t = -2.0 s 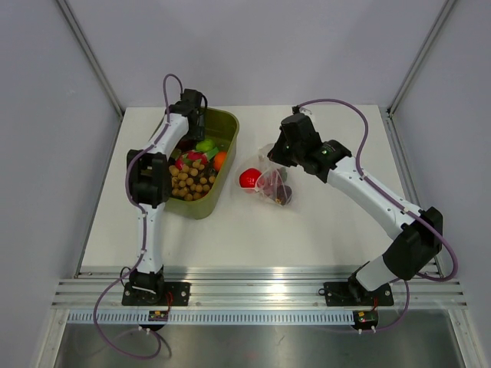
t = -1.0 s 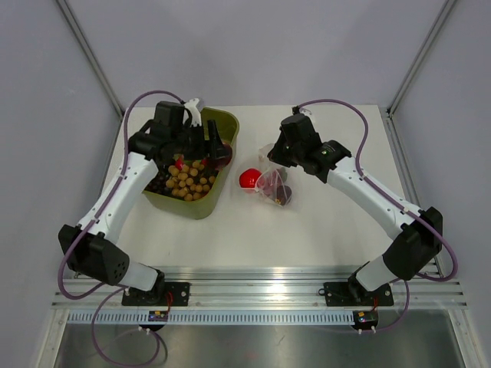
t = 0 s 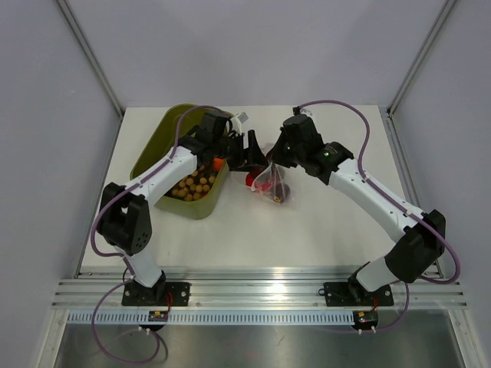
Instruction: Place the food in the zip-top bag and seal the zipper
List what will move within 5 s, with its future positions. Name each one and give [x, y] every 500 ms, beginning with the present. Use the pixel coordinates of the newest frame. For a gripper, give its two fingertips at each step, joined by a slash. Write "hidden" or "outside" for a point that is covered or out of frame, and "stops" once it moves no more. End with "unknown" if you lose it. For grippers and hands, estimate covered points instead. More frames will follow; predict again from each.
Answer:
clear zip-top bag: [264, 175] [263, 176] [278, 176] [291, 183] [281, 177] [281, 149] [286, 163] [291, 176] stops
dark red apple: [259, 166] [262, 166] [282, 165] [296, 175] [288, 170] [283, 139] [291, 157] [297, 172] stops
green round fruit: hidden hidden hidden hidden hidden hidden hidden [205, 146] [202, 145] [199, 142] [197, 140]
orange: [221, 160] [221, 160] [221, 160] [221, 160] [221, 160] [221, 160] [221, 160] [221, 160] [222, 155] [223, 147] [224, 147]
bright red round fruit: [257, 181] [257, 182] [270, 182] [284, 194] [277, 189] [279, 166] [287, 181] [294, 193] stops
dark purple round fruit: [281, 192] [278, 195] [284, 197] [305, 203] [293, 205] [282, 177] [295, 193] [307, 206] stops
robot's left gripper: [255, 170]/[270, 166] [245, 171]/[264, 170] [236, 166]/[252, 167] [249, 172]/[267, 171] [262, 180]/[262, 180] [269, 156]/[269, 156] [250, 163]/[268, 164] [188, 132]/[209, 129] [177, 158]/[199, 153] [185, 151]/[193, 149] [174, 144]/[198, 138]
robot's right gripper: [268, 155]/[268, 155] [271, 154]/[271, 154] [296, 154]/[296, 154] [293, 155]/[293, 155] [293, 156]/[293, 156] [302, 137]/[302, 137] [304, 153]/[304, 153] [301, 152]/[301, 152] stops

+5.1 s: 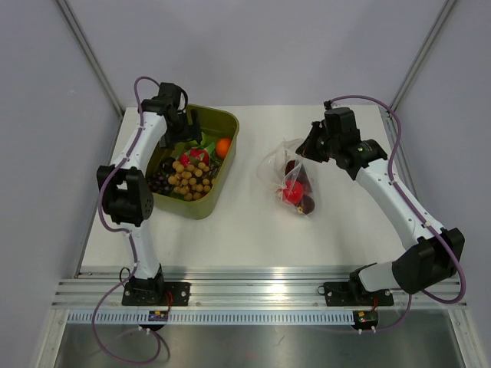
clear zip-top bag: [289, 176] [289, 176] [289, 176] [289, 176] [289, 176] [289, 176] [289, 176] [288, 176] [264, 172] [257, 170] [256, 170]
dark red apple: [295, 171] [294, 171] [294, 171] [294, 171] [294, 171] [294, 171] [294, 171] [293, 171] [268, 166] [260, 164] [259, 162]
green round fruit: [197, 140] [198, 140] [198, 140] [198, 141] [198, 141] [198, 139] [188, 109] [216, 131] [236, 141] [243, 154] [248, 169]
bright red round fruit: [292, 192] [292, 192] [292, 192] [292, 192] [292, 192] [292, 192] [292, 192] [291, 192] [270, 187] [262, 185] [263, 185]
dark purple round fruit: [305, 205] [305, 205] [305, 205] [305, 205] [305, 205] [305, 205] [305, 205] [305, 205] [284, 197] [277, 196] [276, 195]
robot's left gripper: [175, 148]/[199, 143] [191, 149]/[195, 149] [185, 132]/[187, 132] [182, 141]/[206, 137] [188, 144]/[209, 141] [192, 140]/[204, 139] [180, 117]/[193, 115] [209, 139]/[221, 139] [227, 147]/[237, 147] [234, 159]/[244, 160] [236, 164]/[256, 164]
robot's right gripper: [298, 151]/[298, 151] [298, 151]/[298, 151] [298, 151]/[298, 151] [298, 151]/[298, 151] [298, 151]/[298, 151] [298, 151]/[298, 151] [297, 152]/[297, 152] [296, 152]/[296, 152] [270, 148]/[270, 148] [264, 144]/[264, 144] [264, 144]/[264, 144]

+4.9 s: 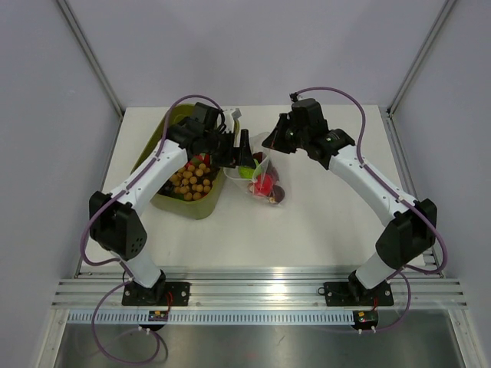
clear zip-top bag: [255, 169] [257, 171] [268, 180] [272, 184] stops
dark red apple: [259, 162] [260, 162] [268, 171] [272, 176] stops
green round fruit: [248, 169] [246, 175] [256, 186] [261, 191] stops
orange: hidden [224, 144] [224, 144] [224, 145] [223, 147] [223, 151] [222, 154] stops
bright red round fruit: [262, 185] [264, 185] [276, 195] [281, 200] stops
dark purple round fruit: [276, 195] [278, 194] [289, 202] [294, 206] stops
robot's left gripper: [236, 166]/[256, 166] [222, 139]/[239, 139] [205, 131]/[223, 129] [211, 137]/[229, 134] [214, 143]/[233, 139] [213, 148]/[233, 144] [215, 149]/[226, 147] [208, 138]/[225, 135] [209, 156]/[228, 153] [213, 157]/[232, 154] [213, 154]/[223, 153]
robot's right gripper: [264, 144]/[264, 144] [266, 145]/[266, 145] [280, 157]/[280, 157] [284, 163]/[284, 163] [284, 164]/[284, 164] [284, 164]/[284, 164] stops

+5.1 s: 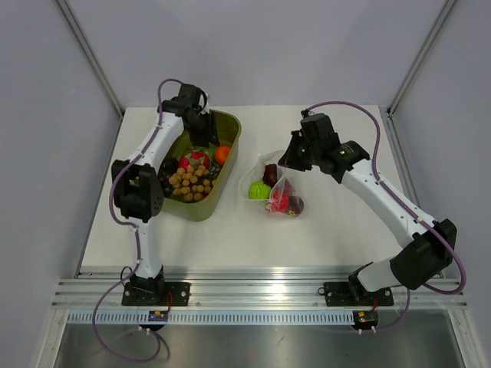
orange: [222, 155] [222, 154] [222, 153] [222, 152] [225, 147] [225, 147] [224, 150] [223, 150] [222, 151] [221, 149] [214, 137]
robot's left gripper: [209, 146]/[218, 145] [204, 137]/[217, 134] [213, 156]/[232, 151] [218, 158]/[232, 154] [214, 155]/[222, 153] [210, 149]/[227, 144] [216, 149]/[234, 144] [215, 149]/[234, 145] [213, 153]/[232, 149] [215, 153]/[226, 151] [204, 137]/[214, 135]

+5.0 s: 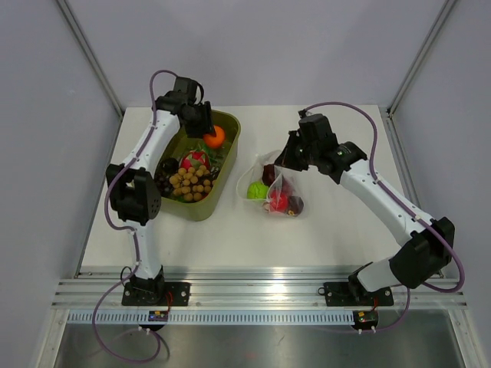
clear zip-top bag: [270, 185] [256, 174] [255, 172] [255, 173] [258, 178] [262, 189] [270, 191] [287, 184] [288, 179] [288, 179] [288, 174]
dark red apple: [270, 175] [260, 169] [257, 165] [259, 166] [261, 170] [265, 178] [271, 181] [277, 177] [276, 179] [275, 179] [276, 175]
green round fruit: [258, 191] [243, 178] [242, 176] [242, 179] [244, 181] [248, 190] [257, 193] [279, 184] [279, 184] stops
orange: [214, 136] [208, 133] [219, 149] [244, 160] [264, 174] [275, 185] [282, 190] [293, 187] [294, 185] [294, 185] [297, 180]
bright red round fruit: [278, 201] [262, 190] [262, 188] [263, 189] [264, 194] [266, 205] [274, 208] [286, 206] [288, 202] [289, 202] [295, 197]
dark purple round fruit: [295, 205] [279, 198] [279, 193] [280, 193] [280, 200] [281, 214] [288, 216] [296, 218] [296, 215] [296, 214] [302, 208]
robot's left gripper: [204, 137]/[214, 135] [194, 131]/[205, 129] [209, 147]/[218, 146] [234, 157]/[242, 157] [242, 169]/[263, 169] [231, 157]/[251, 160] [240, 180]/[254, 184] [267, 167]/[267, 167] [274, 163]/[274, 163] stops
robot's right gripper: [276, 162]/[276, 162] [256, 149]/[256, 149] [255, 148]/[255, 148] [257, 151]/[257, 151] [263, 157]/[263, 157] [274, 167]/[274, 167] [280, 171]/[280, 171] [290, 178]/[308, 176] [294, 194]/[312, 191] [298, 193]/[310, 191] [306, 180]/[306, 180]

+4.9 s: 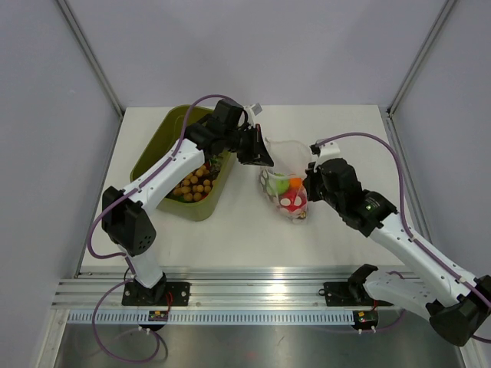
clear zip-top bag: [285, 178] [307, 149] [312, 174] [313, 175] [309, 177] [307, 178] [306, 178] [303, 165] [299, 166] [294, 174] [292, 175]
dark red apple: [274, 178] [294, 157] [307, 169] [309, 170] [306, 171] [304, 173] [302, 172] [291, 164] [283, 164] stops
green round fruit: [279, 185] [299, 158] [302, 181] [304, 180] [301, 183] [299, 185] [298, 184] [295, 172] [292, 174] [286, 179] [284, 180]
orange: [295, 184] [315, 152] [319, 180] [321, 180] [319, 180] [318, 182] [317, 179] [311, 165] [305, 162] [298, 168] hidden
bright red round fruit: [292, 201] [317, 170] [316, 195] [315, 199] [314, 201] [313, 202] [313, 200] [313, 182] [313, 178] [302, 183] [302, 185]
dark purple round fruit: [298, 212] [329, 178] [325, 208] [322, 212] [322, 212] [322, 212] [322, 210] [321, 192] [320, 186] [310, 192] [310, 193]
robot's left gripper: [273, 164]/[273, 164] [285, 138]/[285, 138] [256, 164]/[270, 163] [263, 134]/[280, 130] [283, 139]/[298, 130] [286, 140]/[300, 132] [295, 146]/[299, 143] [285, 129]/[285, 129] [274, 134]/[275, 134] [270, 146]/[271, 146] [271, 149]/[272, 149]
robot's right gripper: [305, 181]/[305, 181] [321, 147]/[321, 147] [319, 179]/[319, 179] [317, 184]/[317, 184] [311, 189]/[311, 189] [308, 191]/[308, 191] [309, 193]/[309, 193] [314, 180]/[314, 180] [323, 158]/[323, 158] [313, 174]/[329, 171] [285, 184]/[304, 174]

